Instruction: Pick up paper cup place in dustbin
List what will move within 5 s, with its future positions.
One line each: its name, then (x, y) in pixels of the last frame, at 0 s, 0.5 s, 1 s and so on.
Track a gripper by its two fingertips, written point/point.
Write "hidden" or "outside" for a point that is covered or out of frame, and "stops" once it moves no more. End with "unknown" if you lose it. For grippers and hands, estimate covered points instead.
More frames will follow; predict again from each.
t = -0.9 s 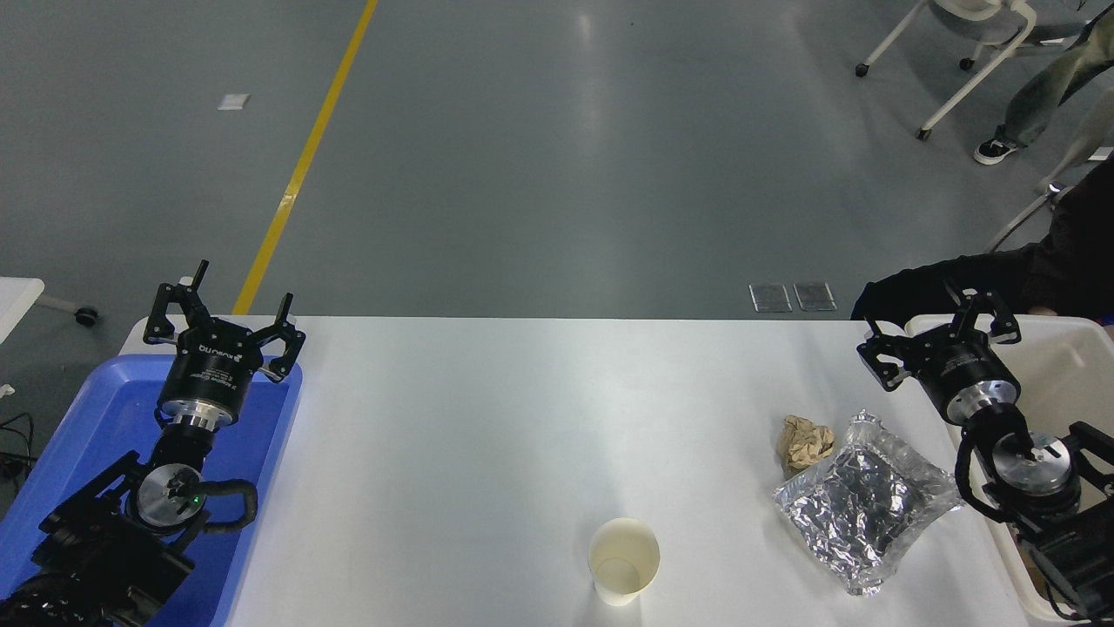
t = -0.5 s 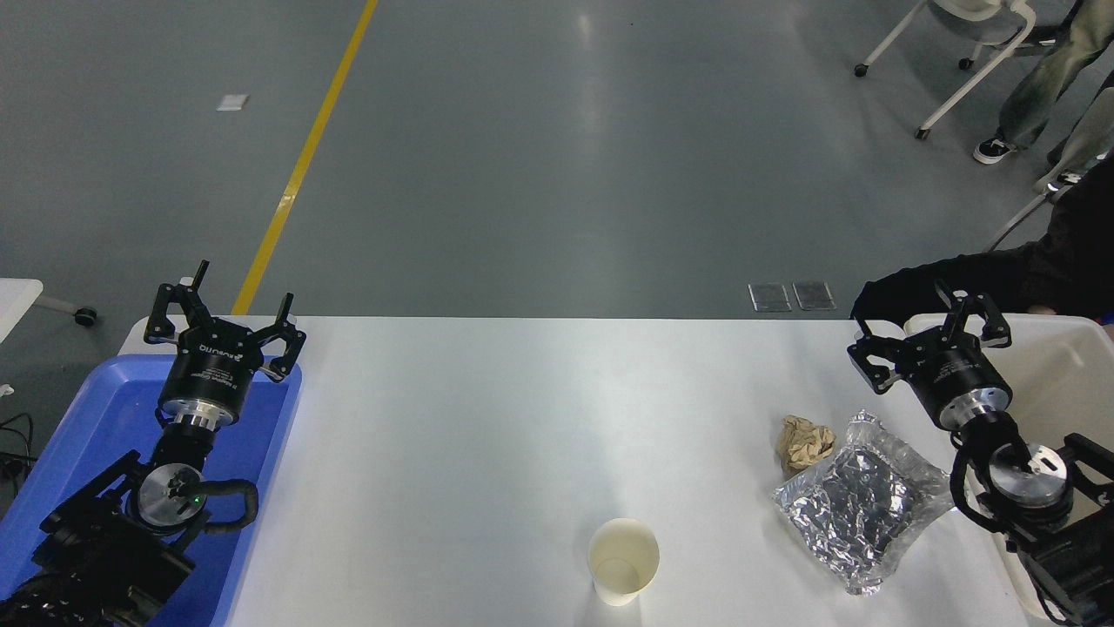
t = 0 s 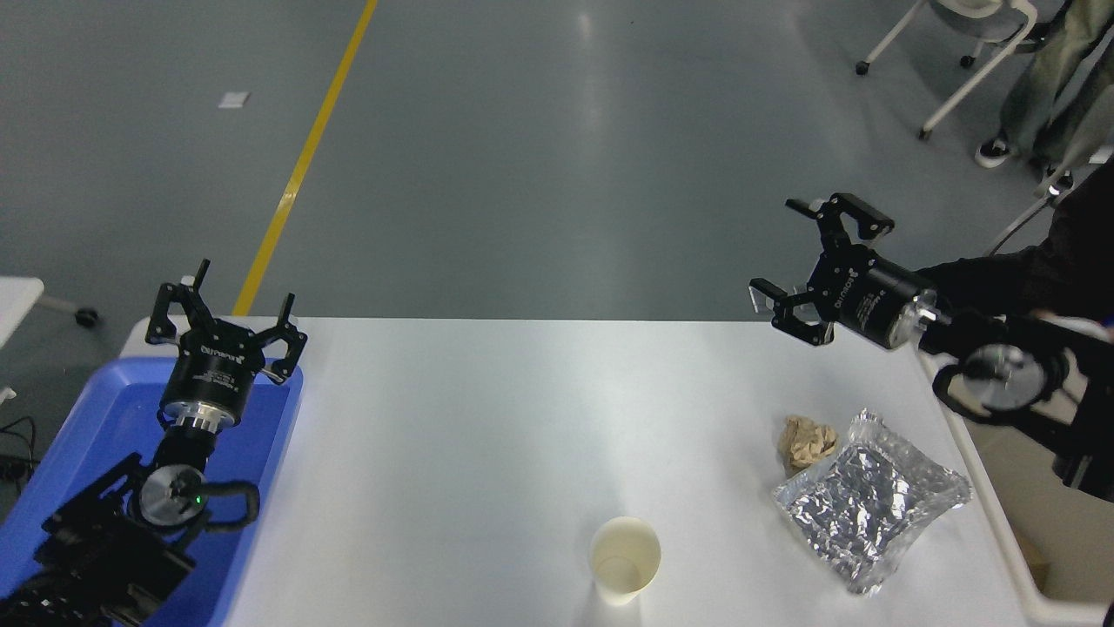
white paper cup: (625, 561) (625, 561) (625, 561) (625, 561) (625, 561) (625, 561) (625, 561) (625, 561) (629, 554) (663, 491) (704, 363)
robot's right gripper: (780, 208)/(752, 280) (673, 268)/(730, 314) (699, 361)/(790, 368) (708, 371)/(809, 375) (661, 467)/(754, 477) (635, 524)/(712, 529) (618, 552)/(686, 555) (649, 562)/(649, 562) (655, 562)/(655, 562) (696, 482)/(696, 482) (739, 369)/(739, 369)

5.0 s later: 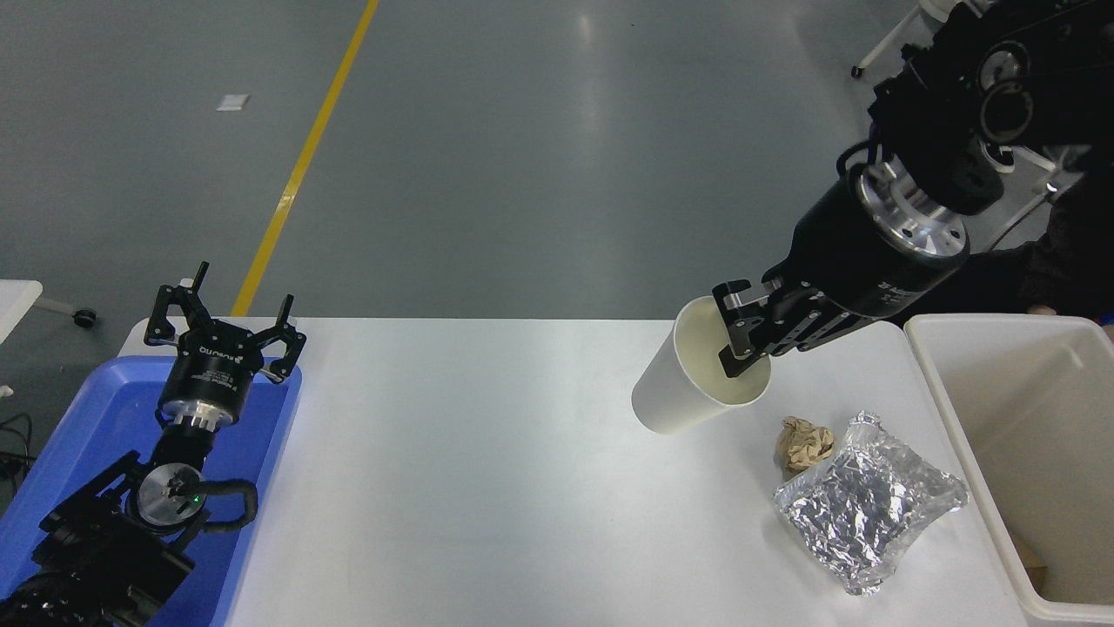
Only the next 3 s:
white paper cup: (701, 364) (824, 302) (1043, 252) (1072, 383) hidden hidden hidden
robot's right gripper: (738, 371)/(738, 371) (888, 303)/(888, 303) (1098, 283)/(1098, 283) (1108, 396)/(1108, 396) (1068, 437)/outside (1033, 396)/(1109, 431) (829, 322)/(905, 337)

